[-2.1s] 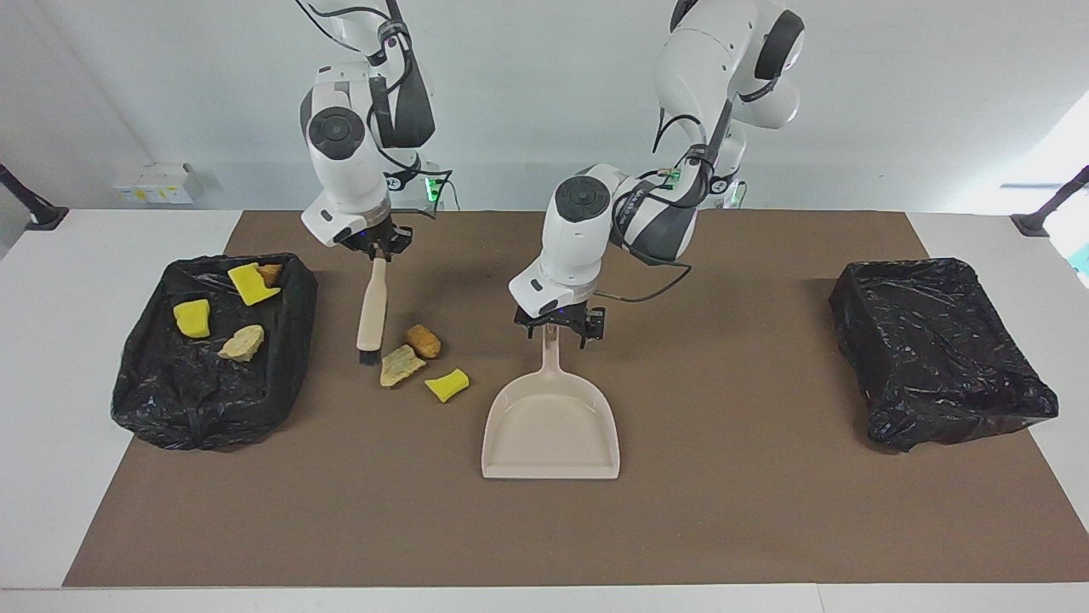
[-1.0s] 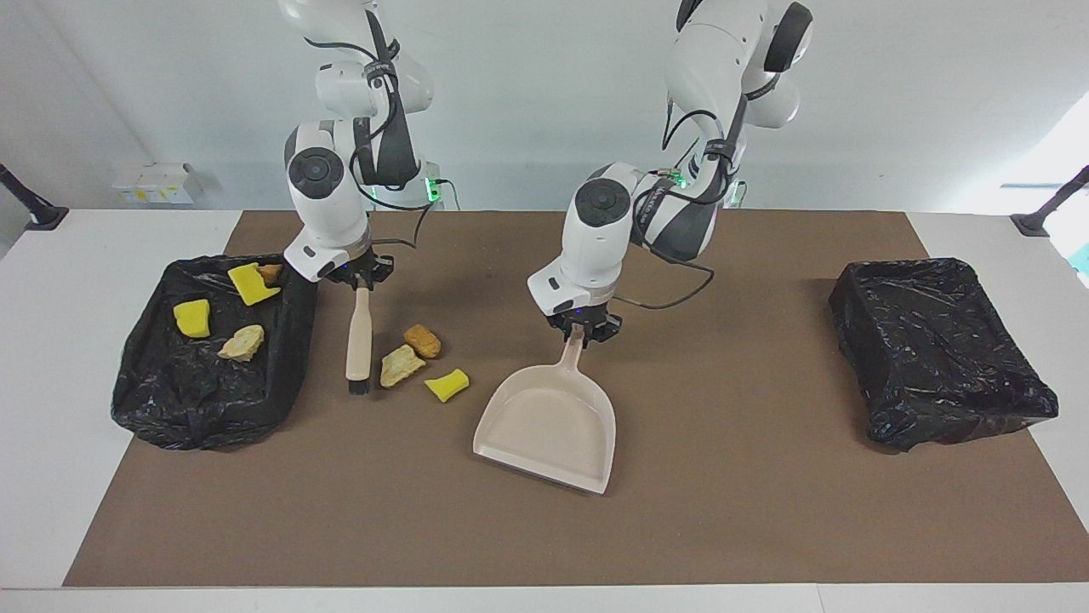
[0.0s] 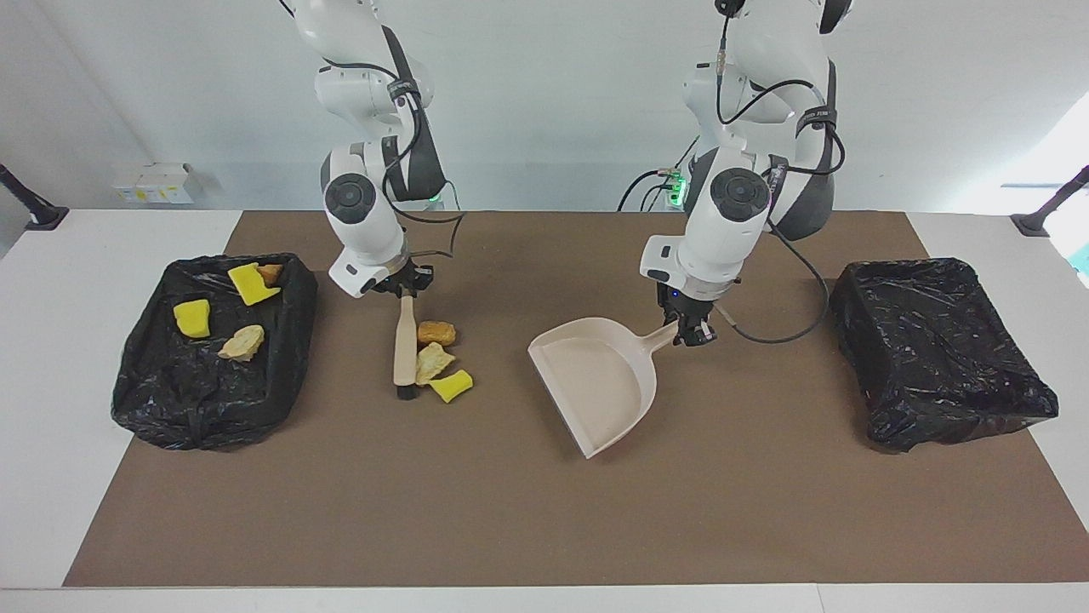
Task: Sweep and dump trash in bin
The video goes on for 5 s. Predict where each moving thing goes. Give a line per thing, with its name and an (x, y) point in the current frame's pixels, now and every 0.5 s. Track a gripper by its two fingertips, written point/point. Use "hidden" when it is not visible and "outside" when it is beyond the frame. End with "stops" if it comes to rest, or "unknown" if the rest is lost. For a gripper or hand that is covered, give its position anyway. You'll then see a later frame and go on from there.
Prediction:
beige dustpan: (597, 378) (591, 353) (588, 340) (592, 339) (593, 341) (594, 344) (594, 346) (596, 348) (603, 352) (629, 365) (712, 374)
beige hand brush: (405, 342) (439, 341) (487, 337) (538, 332) (544, 330) (518, 342) (512, 359) (574, 338) (561, 311) (540, 305) (554, 290)
orange-brown nugget: (436, 332) (467, 327) (512, 321) (553, 315) (570, 310) (570, 313) (570, 315) (571, 315) (578, 320) (595, 336) (668, 348)
pale yellow chunk: (432, 361) (466, 359) (515, 357) (567, 357) (595, 358) (595, 359) (599, 360) (612, 351) (622, 355) (648, 366) (730, 373)
yellow and green sponge piece: (451, 385) (479, 391) (507, 400) (528, 404) (533, 402) (536, 402) (546, 401) (587, 391) (607, 390) (644, 405) (740, 415)
robot's left gripper: (670, 329)/(679, 343) (664, 317)/(670, 330) (661, 311)/(666, 323) (662, 306)/(668, 318) (662, 306)/(668, 318) (662, 307)/(670, 319) (662, 307)/(670, 319) (662, 307)/(670, 319) (666, 309)/(675, 321) (680, 314)/(690, 325) (756, 311)/(770, 321)
robot's right gripper: (401, 296)/(413, 295) (433, 294)/(445, 293) (480, 293)/(492, 291) (542, 286)/(553, 285) (560, 276)/(572, 276) (481, 291)/(494, 290) (489, 311)/(501, 309) (533, 298)/(542, 292) (517, 268)/(528, 261) (496, 257)/(508, 254) (543, 249)/(555, 248)

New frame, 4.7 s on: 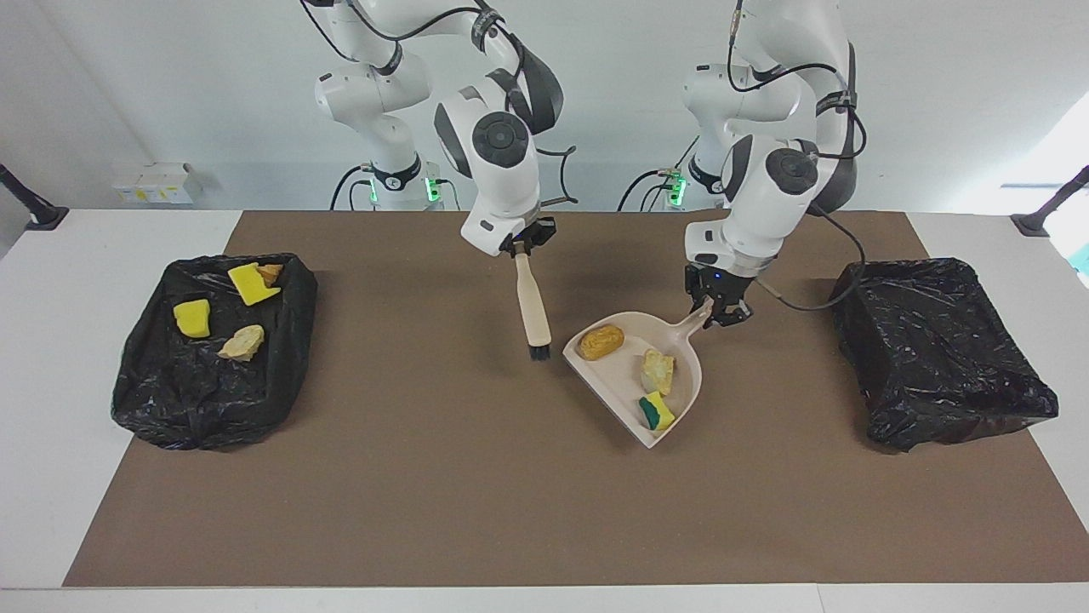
beige dustpan: (638, 370) (753, 376) (858, 349) (944, 330) (970, 316) (986, 307) (1005, 301) (1008, 306) (956, 342) (862, 378) (764, 396)
beige hand brush: (533, 303) (566, 283) (583, 256) stops
orange-brown nugget: (601, 342) (705, 351) (809, 324) (892, 306) (915, 296) (914, 297) (901, 307) (904, 308) hidden (904, 308) (904, 308)
pale yellow chunk: (657, 370) (770, 375) (875, 348) (961, 328) (979, 318) (956, 320) (923, 332) (932, 334) hidden (939, 337) (939, 337)
yellow and green sponge piece: (657, 410) (785, 417) (894, 390) (981, 369) (992, 360) (981, 361) (968, 369) stops
robot's left gripper: (695, 315)/(706, 326) (790, 305)/(806, 315) (892, 278)/(908, 288) (987, 259)/(1005, 269) (1047, 240)/(1065, 250) (1066, 244)/(1083, 258) outside outside (1013, 251)/(1038, 259) (826, 289)/(847, 294) (680, 316)/(699, 318)
robot's right gripper: (513, 255)/(526, 253) (555, 241)/(566, 240) (573, 216)/(584, 216) (569, 215)/(593, 215) (547, 217)/(590, 215) (495, 234)/(543, 227) (394, 253)/(449, 241) (295, 256)/(357, 247) (246, 248)/(311, 244) (220, 240)/(284, 241) (220, 225)/(284, 228)

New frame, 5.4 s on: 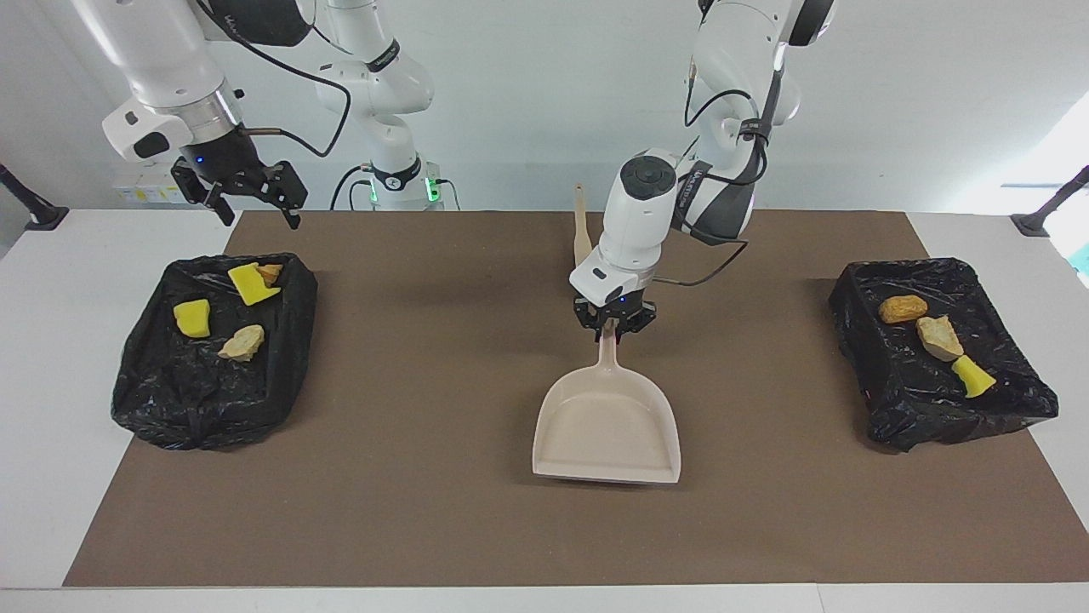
beige dustpan: (606, 422) (584, 416) stops
robot's left gripper: (599, 340)/(616, 341) (579, 338)/(595, 340) (573, 341)/(590, 343) (583, 338)/(631, 338) (669, 329)/(718, 323) (753, 302)/(806, 301) (782, 273)/(836, 270) (828, 211)/(885, 209) (821, 196)/(878, 197) (821, 190)/(877, 191) (828, 189)/(884, 189)

